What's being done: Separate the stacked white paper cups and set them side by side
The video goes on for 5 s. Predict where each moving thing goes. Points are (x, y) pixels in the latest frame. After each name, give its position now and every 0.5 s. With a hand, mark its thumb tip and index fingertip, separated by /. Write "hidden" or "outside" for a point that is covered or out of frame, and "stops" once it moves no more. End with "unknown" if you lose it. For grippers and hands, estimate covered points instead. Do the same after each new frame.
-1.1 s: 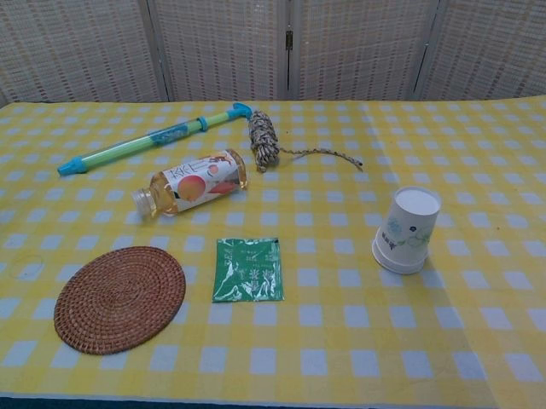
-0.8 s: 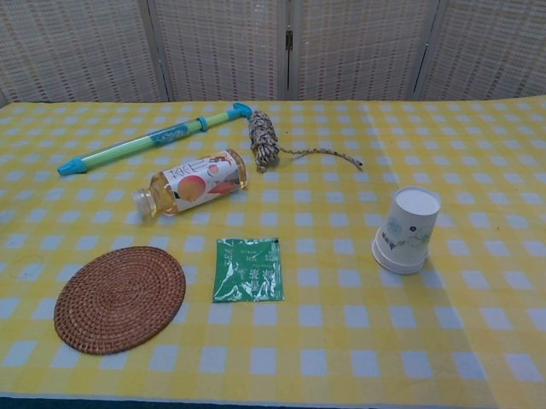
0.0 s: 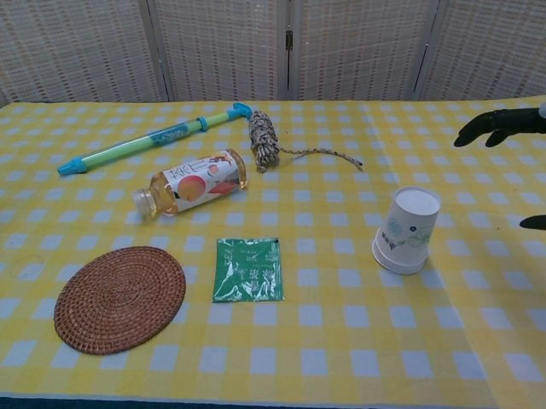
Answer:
white paper cup: (408, 226) (408, 226) (408, 226) (408, 221) (415, 197) (449, 155) (484, 198) (462, 221) (455, 230) (450, 231) (450, 231)
black and silver robot hand: (520, 224)/(455, 145) (457, 228)/(404, 171) (433, 221)/(385, 179) (429, 215)/(393, 190) (438, 190)/(401, 164) (481, 146)/(441, 116) (515, 191)/(475, 162) (488, 215)/(453, 187) (482, 223)/(445, 191) (491, 210)/(448, 161) (507, 192)/(462, 127)

